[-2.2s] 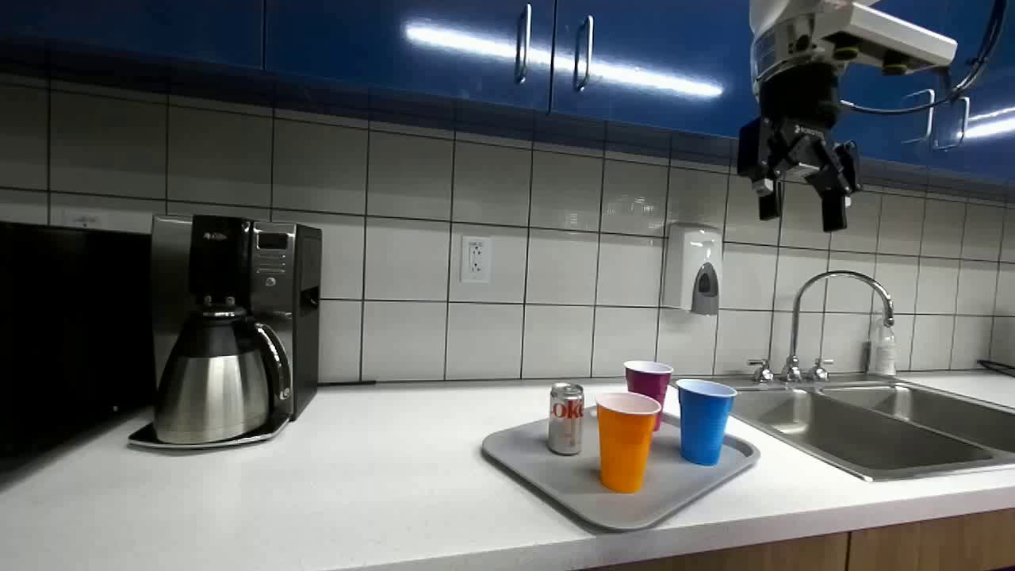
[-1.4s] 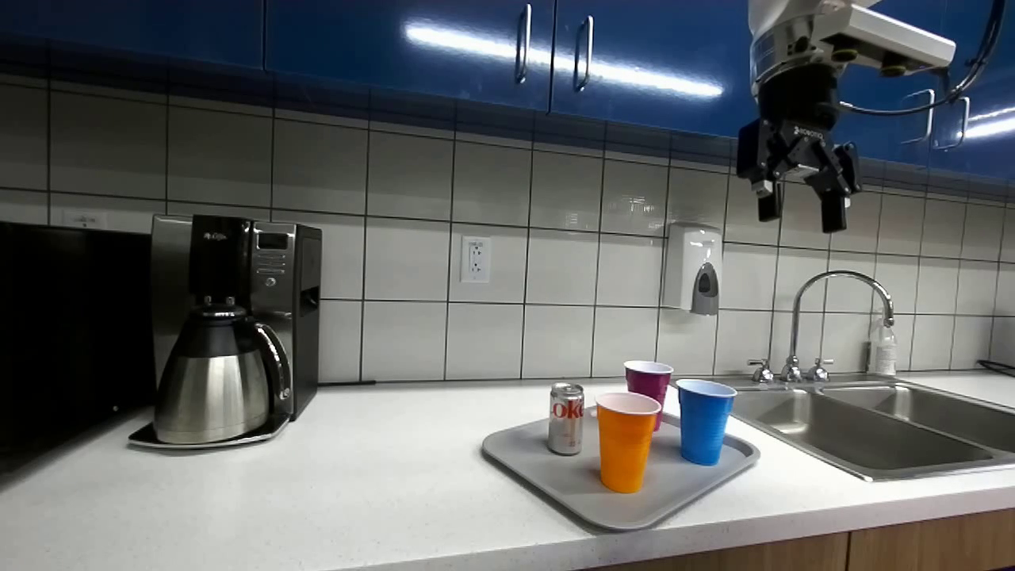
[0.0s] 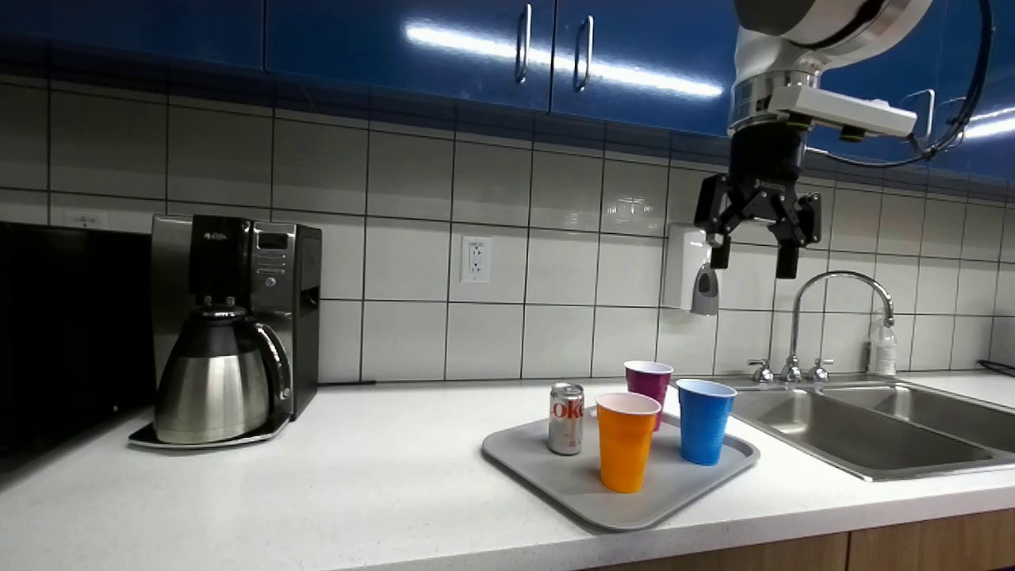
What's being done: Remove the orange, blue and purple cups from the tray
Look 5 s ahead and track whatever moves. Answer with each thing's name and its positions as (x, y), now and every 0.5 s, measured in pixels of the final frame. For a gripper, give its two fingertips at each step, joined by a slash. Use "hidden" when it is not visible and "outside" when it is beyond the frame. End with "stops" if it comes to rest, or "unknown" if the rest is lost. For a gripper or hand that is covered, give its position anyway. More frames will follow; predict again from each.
orange plastic cup: (626, 441) (626, 441) (626, 441) (626, 441) (626, 441) (626, 441) (626, 441) (630, 440) (633, 438) (624, 422) (608, 388)
gripper: (782, 278)/(723, 270) (761, 300)/(703, 294) (741, 330)/(685, 326) (720, 357)/(664, 355) (711, 388)/(655, 389) (702, 404)/(646, 408) (692, 412)/(637, 417) (678, 424)/(644, 427) (662, 425)/(658, 425) (654, 414)/(650, 414) (636, 374)/(633, 373)

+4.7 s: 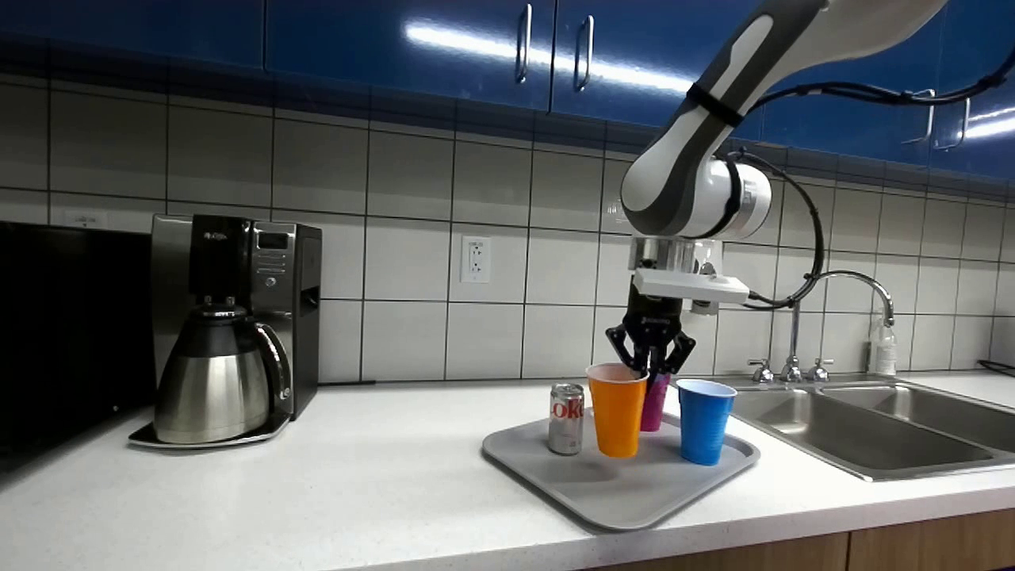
orange plastic cup: (617, 409) (598, 375) (566, 365) (525, 367) (490, 380) (469, 411) (447, 442) (431, 462) (428, 472) stops
gripper: (644, 395)/(641, 395) (627, 363)/(623, 362) (595, 352)/(591, 352) (558, 353)/(553, 353) (527, 363)/(523, 363) (508, 393)/(503, 392) (483, 425)/(478, 425) (468, 441)/(463, 441) (465, 453)/(444, 450) (477, 446)/(416, 436) (478, 429)/(408, 411)

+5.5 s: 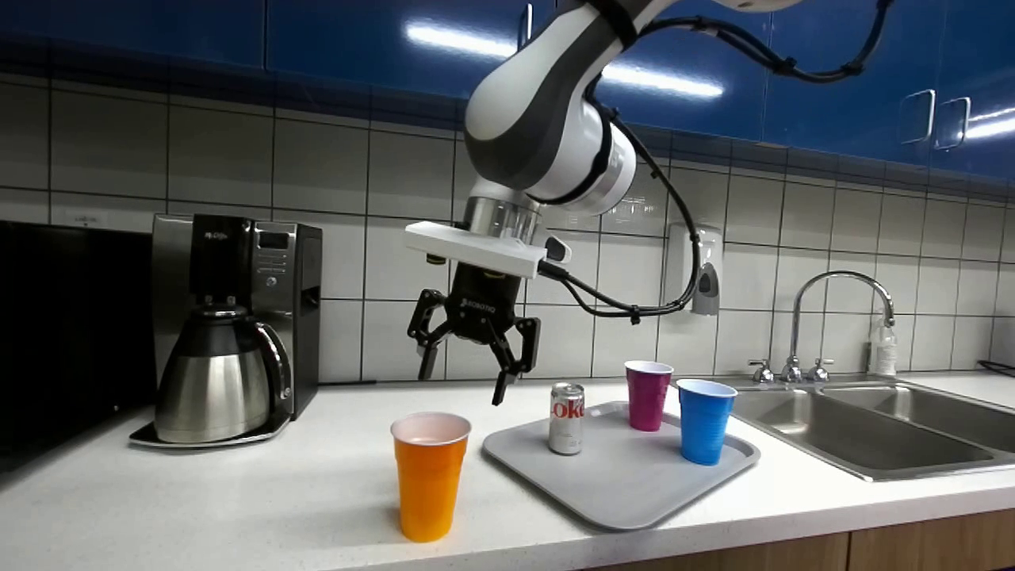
gripper: (495, 402)/(427, 380) (533, 368)/(466, 345) (593, 358)/(530, 339) (631, 354)/(571, 336) (661, 353)/(603, 337) (696, 354)/(639, 339) (718, 362)/(662, 349) (715, 378)/(660, 365) (713, 393)/(659, 382) (697, 409)/(665, 403) (684, 409)/(682, 409)

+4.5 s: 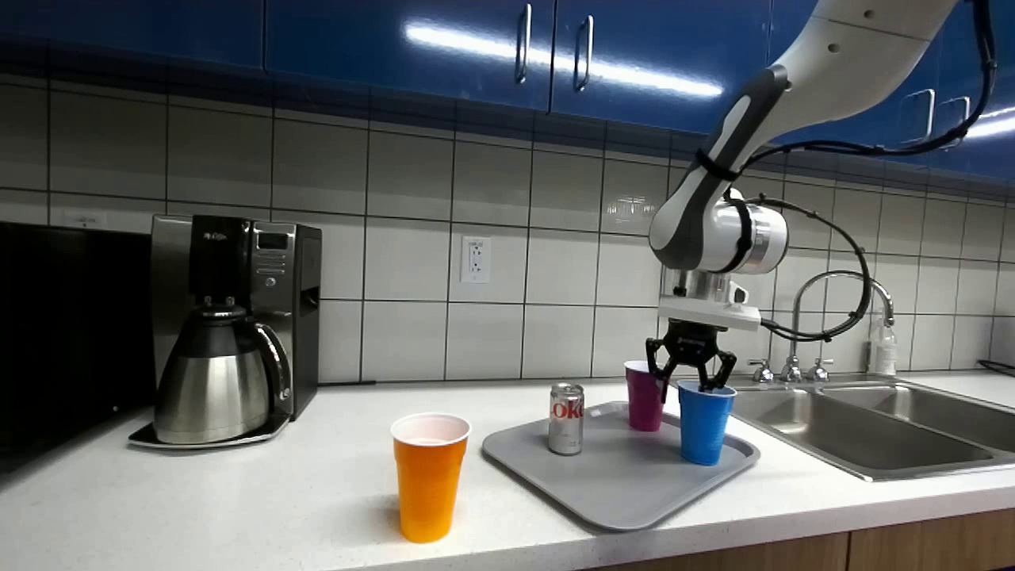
blue plastic cup: (704, 420) (707, 420) (704, 409) (719, 393) (741, 387) (769, 396) (796, 404) (811, 414) (816, 427) stops
gripper: (698, 408)/(664, 402) (684, 410)/(682, 410) (683, 398)/(682, 398) (691, 377)/(690, 377) (718, 376)/(717, 376) (746, 385)/(744, 385) (772, 392)/(771, 392) (786, 403)/(784, 403) (789, 416)/(787, 416) (805, 421)/(776, 418) (821, 414)/(760, 407)

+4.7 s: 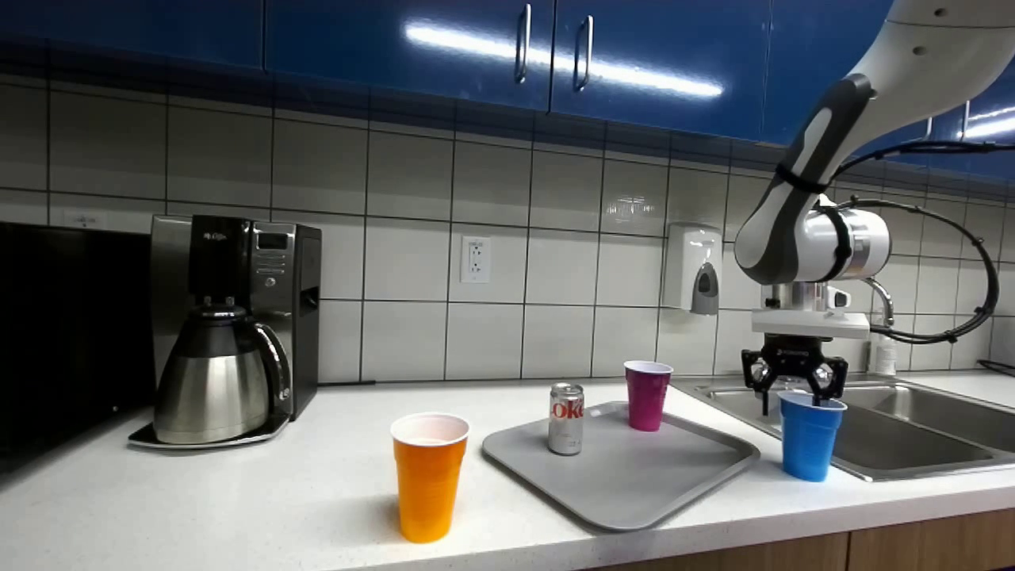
purple plastic cup: (647, 393) (647, 393) (647, 393) (647, 393) (647, 393) (647, 393) (647, 393) (648, 393) (649, 391) (655, 382) (665, 364)
gripper: (813, 420)/(768, 415) (817, 405)/(756, 398) (802, 383)/(743, 375) (772, 364)/(716, 356) (736, 360)/(685, 352) (708, 374)/(660, 367) (693, 388)/(647, 382) (678, 392)/(658, 389) (671, 388)/(669, 388) (670, 376)/(668, 376) (683, 359)/(681, 358)

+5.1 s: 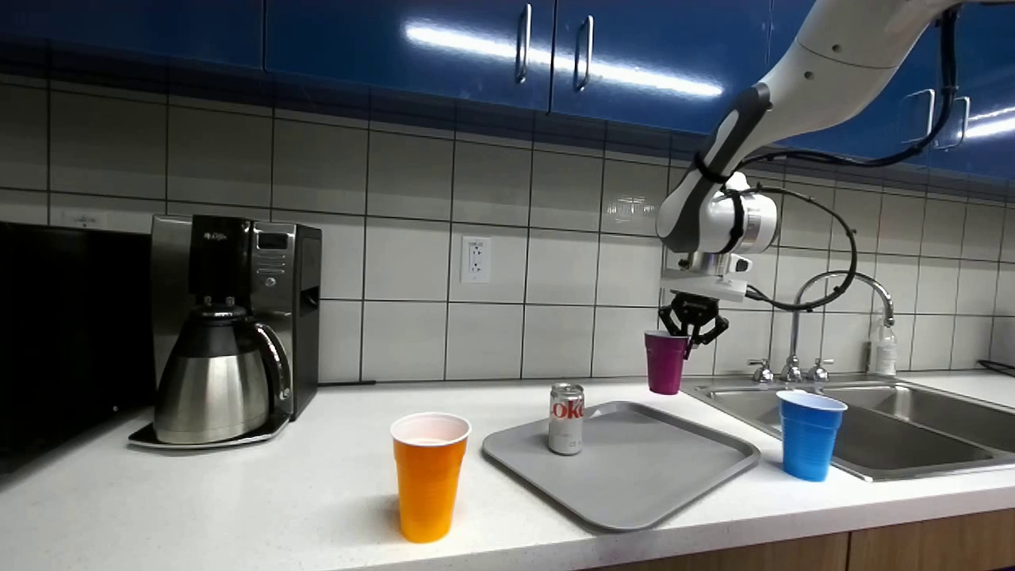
purple plastic cup: (666, 362) (688, 365) (707, 370) (707, 383) (709, 389) stops
gripper: (686, 358)/(684, 358) (714, 360)/(712, 360) (730, 366)/(728, 365) (730, 380)/(727, 380) (731, 386)/(729, 385) (742, 388)/(719, 384) (756, 380)/(709, 372) (752, 366)/(705, 358) (748, 357)/(699, 350) (738, 341)/(687, 333) (726, 323)/(670, 315)

